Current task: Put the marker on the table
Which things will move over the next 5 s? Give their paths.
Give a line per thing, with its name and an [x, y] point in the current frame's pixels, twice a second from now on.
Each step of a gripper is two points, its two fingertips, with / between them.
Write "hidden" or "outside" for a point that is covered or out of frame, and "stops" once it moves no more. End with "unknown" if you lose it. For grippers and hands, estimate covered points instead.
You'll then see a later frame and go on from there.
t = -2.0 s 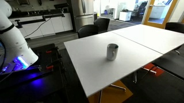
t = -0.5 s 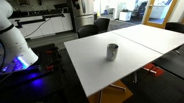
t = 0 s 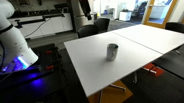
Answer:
gripper: [91, 20]/[87, 17] [99, 27]/[95, 23] [106, 32]/[101, 28] [108, 40]/[104, 36] [108, 41]/[103, 37] [109, 42]/[105, 38] [112, 45]/[108, 41] [113, 46]/[111, 43] [114, 46]/[111, 44] [115, 47]/[112, 45] [115, 48]/[113, 45]

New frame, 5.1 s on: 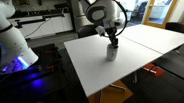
green-capped marker: hidden hidden hidden hidden hidden hidden [113, 39] [111, 37] [107, 35] [105, 38] [105, 44]
gripper: [116, 48]/[113, 45] [116, 49]/[114, 46] [116, 49]/[115, 47] [116, 49]/[115, 48] [115, 48]/[114, 47] [114, 43]/[113, 42] [116, 35]/[115, 34] [114, 25]/[113, 25] [108, 26]/[107, 26] [108, 33]/[107, 32] [107, 38]/[106, 37]

